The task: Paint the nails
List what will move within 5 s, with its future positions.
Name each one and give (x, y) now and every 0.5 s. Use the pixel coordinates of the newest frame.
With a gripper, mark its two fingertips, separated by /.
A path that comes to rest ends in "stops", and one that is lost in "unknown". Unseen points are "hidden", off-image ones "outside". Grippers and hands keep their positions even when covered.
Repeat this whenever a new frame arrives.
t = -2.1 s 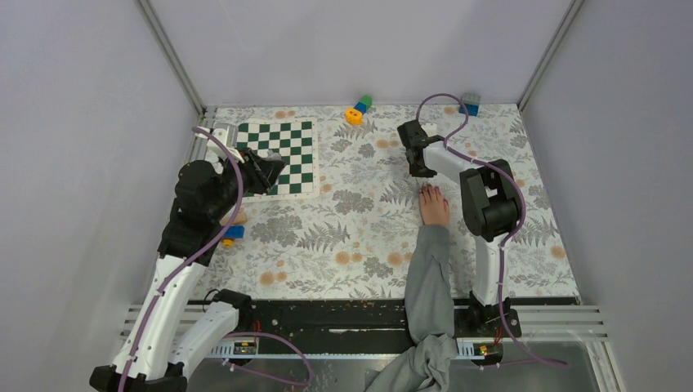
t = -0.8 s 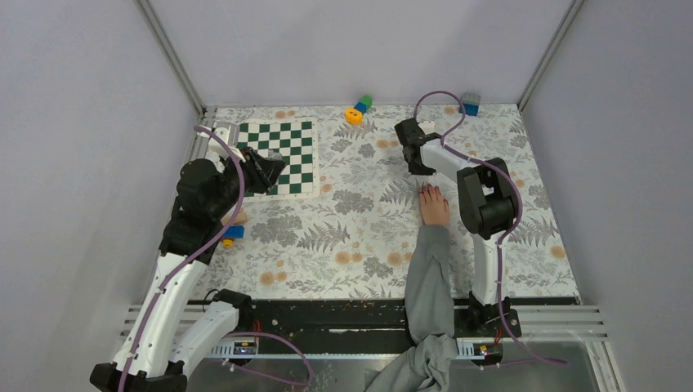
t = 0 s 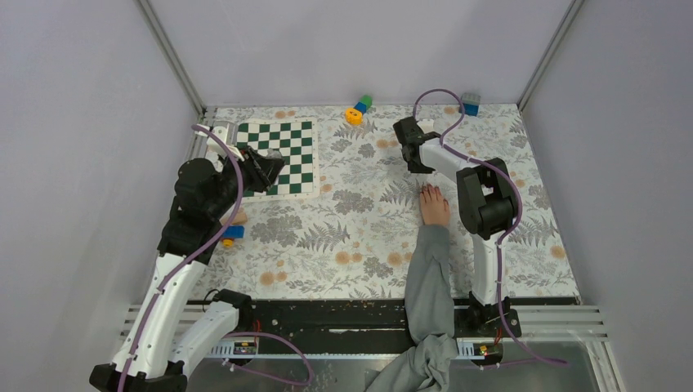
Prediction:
clear nail polish bottle: (275, 156) (275, 154) (279, 158) (285, 165) (297, 179) (323, 208) (344, 225) (362, 232) (366, 242) (367, 249) (367, 249)
white brush cap: hidden hidden hidden hidden hidden hidden hidden (409, 204) (394, 208) (378, 213) (375, 214)
robot's left gripper: (278, 159)/(283, 159) (278, 157)/(283, 158) (284, 161)/(289, 162) (287, 166)/(293, 168) (303, 182)/(307, 184) (331, 206)/(333, 211) (345, 231)/(346, 236) (367, 236)/(367, 242) (372, 251)/(371, 257) stops
robot's right gripper: (424, 171)/(429, 171) (426, 167)/(430, 167) (428, 150)/(432, 150) (425, 148)/(430, 149) (422, 169)/(427, 168) (407, 187)/(410, 186) (403, 203)/(405, 202) (405, 207)/(407, 205) (384, 209)/(385, 207) (373, 216)/(374, 213) (369, 216)/(370, 213)

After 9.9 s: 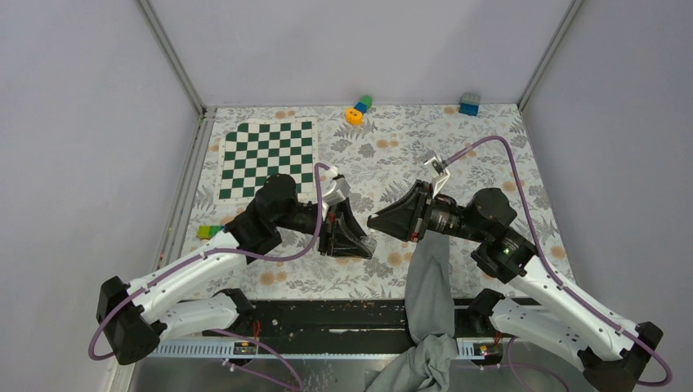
clear nail polish bottle: (368, 244) (368, 244) (367, 241) (366, 239) (364, 238) (360, 235) (358, 228) (356, 222) (355, 220) (356, 220) (362, 229)
white brush cap: (372, 217) (371, 219) (370, 219) (368, 220) (366, 220) (363, 218) (362, 212) (360, 209) (360, 208) (362, 210) (368, 217)
robot's left gripper: (374, 248)/(373, 254) (374, 248)/(373, 254) (374, 244)/(372, 250) (373, 242)/(371, 247) (371, 242)/(370, 247) (367, 237)/(366, 243) (362, 229)/(363, 234) (360, 223)/(362, 228) (359, 221)/(361, 226) (361, 220)/(363, 224) (367, 234)/(367, 239)
robot's right gripper: (368, 221)/(368, 218) (366, 222)/(367, 220) (365, 224)/(365, 221) (363, 223)/(364, 220) (361, 225)/(362, 222) (358, 222)/(360, 219) (358, 214)/(360, 212) (356, 207)/(360, 206) (356, 206)/(362, 206) (359, 210)/(376, 207) (380, 216)/(395, 200)

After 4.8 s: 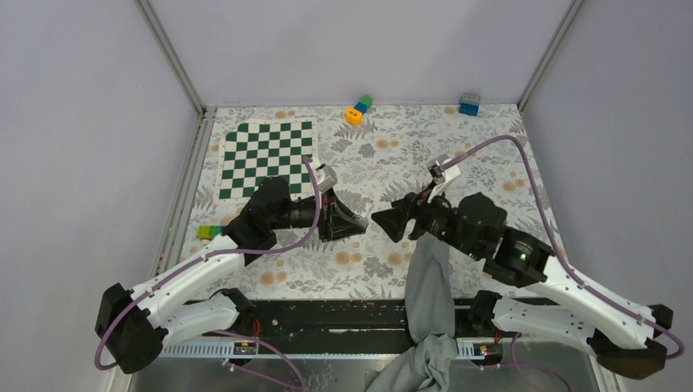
clear nail polish bottle: (361, 221) (362, 240) (358, 255) (358, 256) (358, 256) (358, 255) (358, 254) (358, 254) (358, 252) (355, 241) (352, 232)
white brush cap: (367, 209) (369, 228) (366, 243) (366, 244) (367, 244) (367, 243) (368, 241) (368, 240) (365, 237) (360, 227) (355, 219)
robot's left gripper: (365, 224)/(366, 229) (368, 246)/(365, 252) (366, 261)/(361, 266) (369, 260)/(365, 265) (369, 261)/(365, 266) (367, 260)/(364, 266) (368, 259)/(365, 264) (368, 258)/(365, 264) (367, 258)/(365, 263) (362, 243)/(363, 249) (355, 231)/(357, 236)
robot's right gripper: (373, 213)/(391, 202) (384, 247)/(387, 223) (383, 249)/(383, 224) (365, 252)/(364, 229) (364, 249)/(363, 228) (364, 250)/(363, 232) (363, 248)/(363, 237) (362, 247)/(362, 241) (361, 247)/(361, 241) (353, 230)/(356, 227) (349, 218)/(354, 217)

